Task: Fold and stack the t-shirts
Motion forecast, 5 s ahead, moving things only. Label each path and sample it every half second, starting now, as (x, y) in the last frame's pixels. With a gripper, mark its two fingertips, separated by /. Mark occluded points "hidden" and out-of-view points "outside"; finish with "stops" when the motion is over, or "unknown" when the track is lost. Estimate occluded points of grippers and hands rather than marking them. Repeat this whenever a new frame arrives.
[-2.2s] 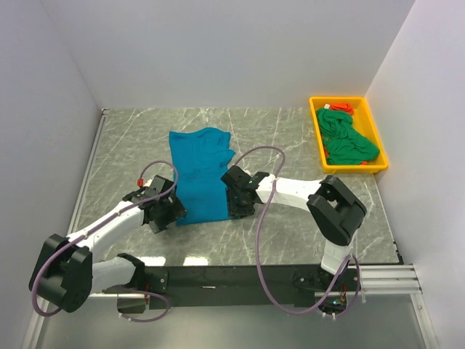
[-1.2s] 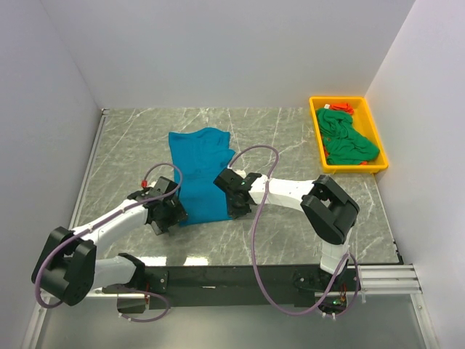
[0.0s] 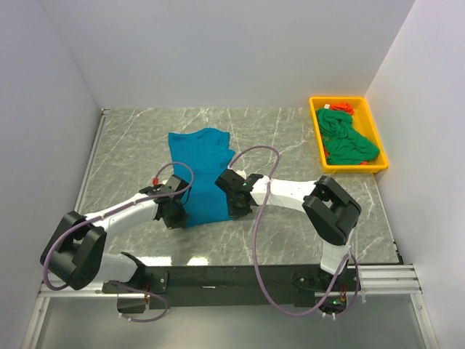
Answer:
blue t-shirt: (203, 177) (215, 202) (216, 197) (215, 193) (214, 190) (214, 189) stops
robot's left gripper: (184, 226)/(184, 226) (193, 253)/(193, 253) (190, 213)/(190, 213) (179, 195)/(179, 195) (179, 185)/(179, 185) (170, 184)/(182, 176) (183, 177)/(186, 175) (192, 177)/(194, 175) (188, 169)/(193, 163) (200, 201)/(206, 198) (195, 212)/(200, 209)
robot's right gripper: (236, 218)/(236, 218) (265, 248)/(265, 248) (256, 194)/(256, 194) (240, 170)/(240, 170) (234, 164)/(234, 164) (236, 161)/(238, 161) (220, 164)/(224, 163) (218, 164)/(221, 165) (227, 160)/(230, 162) (227, 183)/(229, 184) (237, 196)/(239, 197)

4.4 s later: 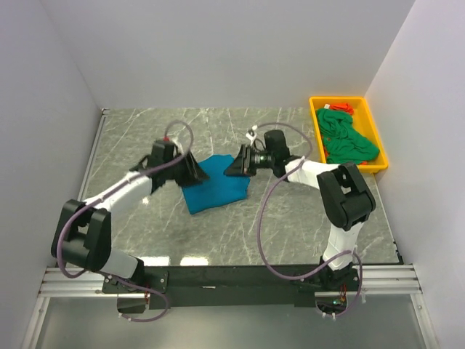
blue t-shirt: (215, 185) (214, 186) (214, 186) (214, 186) (214, 186) (216, 187) (225, 189) (279, 200) (316, 202) (344, 204) (344, 205)
robot's left gripper: (201, 182)/(208, 178) (199, 212)/(203, 209) (192, 216)/(196, 213) (177, 207)/(185, 201) (135, 173)/(156, 162) (134, 177)/(154, 167) (133, 176)/(154, 167) (131, 174)/(151, 164) (132, 175)/(152, 165) stops
robot's right gripper: (224, 173)/(226, 174) (236, 197)/(237, 198) (237, 188)/(239, 189) (247, 185)/(251, 187) (241, 178)/(259, 178) (231, 185)/(249, 182) (245, 190)/(245, 190) (301, 200)/(301, 200) (337, 202)/(337, 202) (366, 206)/(377, 203) (333, 194)/(346, 193)

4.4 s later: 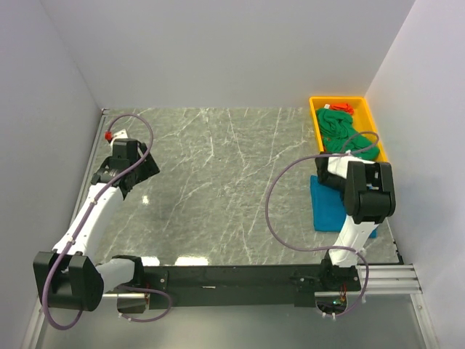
blue t-shirt: (344, 204) (344, 205) (345, 205) (348, 205) (353, 206) stops
robot's left gripper: (134, 178)/(154, 168) (134, 178)/(154, 168) (135, 177)/(154, 168) (135, 177)/(154, 168) (135, 177)/(154, 167) (134, 176)/(154, 167) (130, 172)/(151, 162) (99, 181)/(124, 165) (94, 190)/(118, 172) (93, 188)/(119, 170) (103, 184)/(127, 169)
robot's right gripper: (365, 207)/(376, 204) (336, 194)/(350, 193) (306, 198)/(310, 198) (308, 206)/(312, 206) (329, 208)/(332, 207) (325, 201)/(330, 200) (341, 168)/(358, 174) (364, 191)/(386, 199) (361, 191)/(385, 198) (361, 191)/(385, 197) (341, 185)/(365, 189)

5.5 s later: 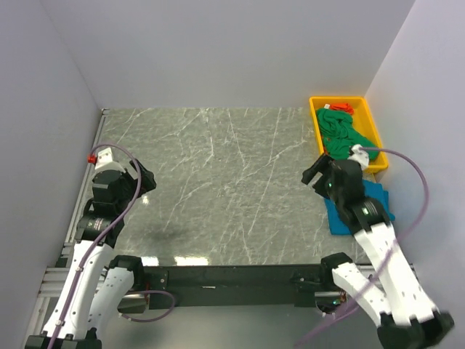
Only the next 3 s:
blue t-shirt: (356, 207) (356, 207) (356, 207) (355, 202) (354, 199) stops
robot's right gripper: (306, 172)/(325, 184) (345, 196)/(352, 216) (356, 221)/(355, 236) (358, 217)/(358, 225) (355, 213)/(356, 221) (354, 208)/(355, 219) (349, 195)/(352, 215)

